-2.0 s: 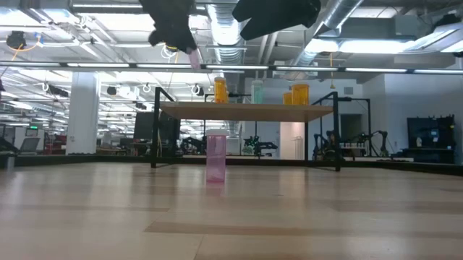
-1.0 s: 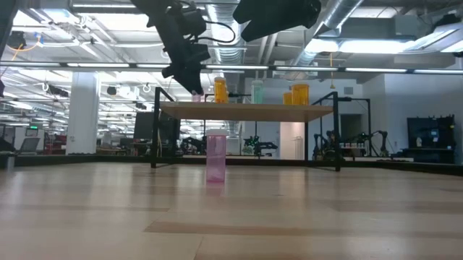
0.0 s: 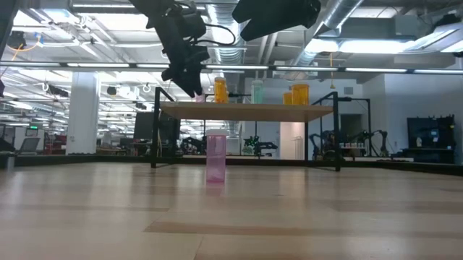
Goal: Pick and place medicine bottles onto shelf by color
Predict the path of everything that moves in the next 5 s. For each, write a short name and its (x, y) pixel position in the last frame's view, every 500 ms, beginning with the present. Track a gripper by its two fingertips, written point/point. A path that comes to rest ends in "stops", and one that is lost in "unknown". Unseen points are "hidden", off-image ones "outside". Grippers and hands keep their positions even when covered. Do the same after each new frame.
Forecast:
robot's left gripper: (194, 97)/(199, 95) (181, 91)/(187, 89) (178, 28)/(182, 22) (172, 7)/outside (173, 2)/outside (176, 4)/outside (176, 4)/outside (180, 11)/outside (186, 10)/outside stops
robot's right gripper: (236, 20)/(245, 40) (236, 20)/(245, 40) (240, 14)/(248, 36) (253, 1)/(256, 27) outside/(264, 24) outside (270, 19)/(266, 42) (270, 68)/(270, 81) (259, 99)/(262, 109) (226, 149)/(234, 153) (211, 158)/(222, 161)

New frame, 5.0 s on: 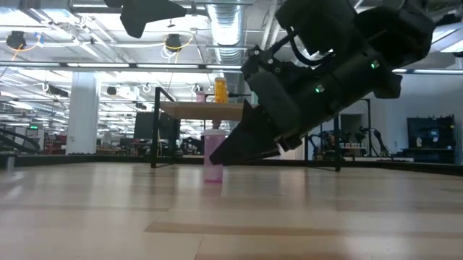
pink medicine bottle: (213, 156) (211, 156) (208, 155) (205, 155) stops
robot's left gripper: (185, 11)/outside (185, 11)/outside (181, 19)/(178, 1) stops
robot's right gripper: (211, 158)/(222, 161) (214, 160)/(220, 161) (215, 158)/(219, 159) (214, 161)/(219, 163) (208, 155)/(219, 160) (204, 153)/(216, 158) (205, 154)/(217, 158) (208, 159)/(220, 161) (208, 161)/(220, 161) (203, 156)/(217, 157) (195, 145)/(210, 149)

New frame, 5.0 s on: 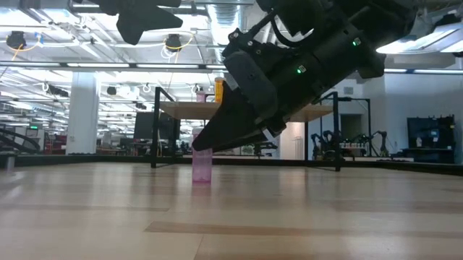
pink medicine bottle: (203, 155) (197, 131) (191, 106) (194, 70) (202, 26) (202, 28) (202, 28) (202, 28) (202, 28) (199, 28) (183, 42)
robot's left gripper: (181, 22)/(179, 5) (181, 22)/(179, 5) (182, 23)/(181, 7) (185, 14)/outside (184, 24)/(186, 9) (187, 26)/(192, 13) (197, 34)/(204, 22) (198, 32)/(203, 25) (200, 30)/(202, 26) (198, 32)/(201, 29) (180, 49)/(185, 47)
robot's right gripper: (195, 145)/(210, 149) (198, 146)/(207, 148) (196, 133)/(203, 135) (194, 46)/(201, 53) (204, 14)/(210, 22) (203, 14)/(209, 23) (203, 13)/(209, 22) (203, 15)/(209, 24) (203, 15)/(209, 24) (207, 23)/(216, 38) (213, 28)/(224, 45)

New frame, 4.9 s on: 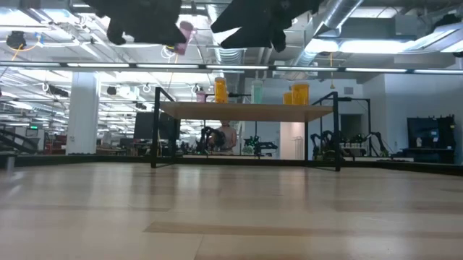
pink medicine bottle: (183, 38) (185, 57) (198, 71) (193, 80) (195, 84) (194, 87) (194, 90) (196, 91) stops
robot's left gripper: (179, 43)/(184, 42) (182, 63)/(187, 61) (195, 73)/(201, 73) (190, 84)/(196, 84) (192, 88)/(197, 86) (193, 93)/(198, 91) (190, 95)/(200, 93) (192, 89)/(203, 86) (186, 78)/(198, 76) (185, 46)/(193, 40) (188, 69)/(193, 67)
robot's right gripper: (213, 29)/(224, 47) (214, 24)/(225, 42) (216, 21)/(226, 40) (217, 18)/(227, 38) (216, 18)/(226, 38) (216, 18)/(226, 38) (216, 18)/(226, 38) (216, 18)/(226, 38) (216, 18)/(227, 38) (217, 19)/(227, 39) (222, 19)/(231, 39)

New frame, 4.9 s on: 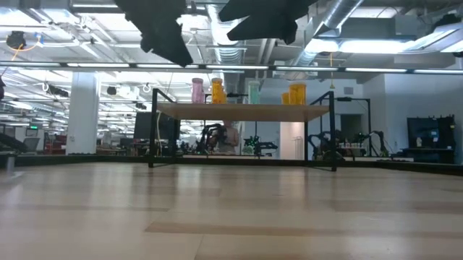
pink medicine bottle: (198, 92) (198, 92) (199, 92) (234, 136) (263, 172) (263, 172) (257, 172) (253, 172) (253, 150) (250, 120) (251, 116)
robot's left gripper: (186, 65)/(191, 63) (191, 74)/(196, 73) (196, 80)/(201, 77) (195, 89)/(200, 87) (186, 53)/(190, 49) (178, 25)/(178, 17) (179, 33)/(180, 26) (184, 54)/(183, 48) (201, 73)/(196, 68) (240, 104)/(234, 105) (241, 114)/(236, 115)
robot's right gripper: (221, 19)/(230, 39) (225, 20)/(234, 40) (225, 20)/(234, 40) (226, 21)/(234, 42) (258, 76)/(268, 85) (291, 132)/(299, 141) (259, 179)/(273, 179) (240, 174)/(258, 173) (251, 172)/(260, 171) (250, 119)/(258, 123) (250, 115)/(257, 120)

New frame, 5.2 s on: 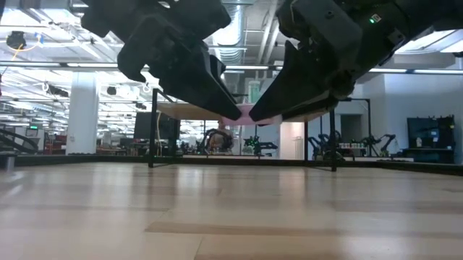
pink medicine bottle: (252, 114) (257, 84) (256, 65) hidden hidden hidden hidden hidden hidden (238, 0) (243, 12)
robot's left gripper: (240, 115)/(238, 116) (240, 93)/(238, 92) (252, 43)/(250, 39) outside outside outside outside outside outside (234, 34)/(234, 17) (223, 1)/outside
robot's right gripper: (251, 116)/(258, 121) (266, 28)/(272, 56) outside outside (273, 6)/(273, 34) outside outside outside outside outside (243, 10)/(246, 18)

